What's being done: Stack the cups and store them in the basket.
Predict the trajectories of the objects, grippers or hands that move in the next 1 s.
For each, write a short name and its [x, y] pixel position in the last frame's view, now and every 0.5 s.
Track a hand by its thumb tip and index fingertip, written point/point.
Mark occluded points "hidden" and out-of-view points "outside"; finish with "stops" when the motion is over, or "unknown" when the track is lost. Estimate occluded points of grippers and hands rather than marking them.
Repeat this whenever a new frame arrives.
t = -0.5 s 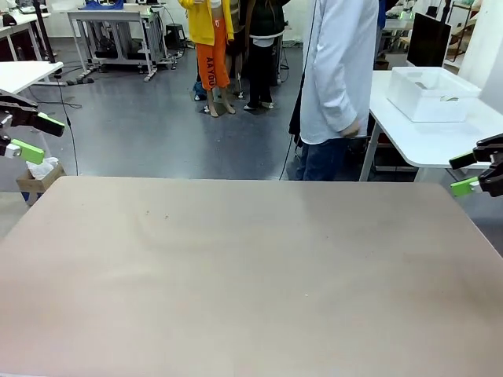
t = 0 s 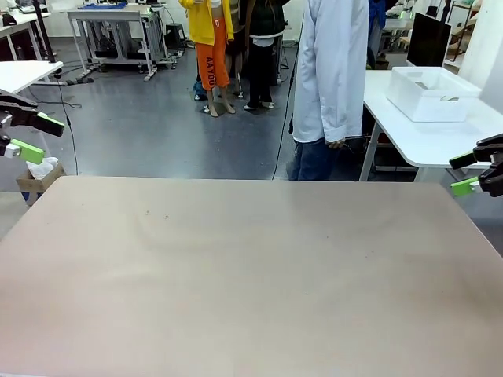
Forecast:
human hand: [326, 143]/[329, 147] [317, 141]/[321, 145] [309, 143]/[314, 147]

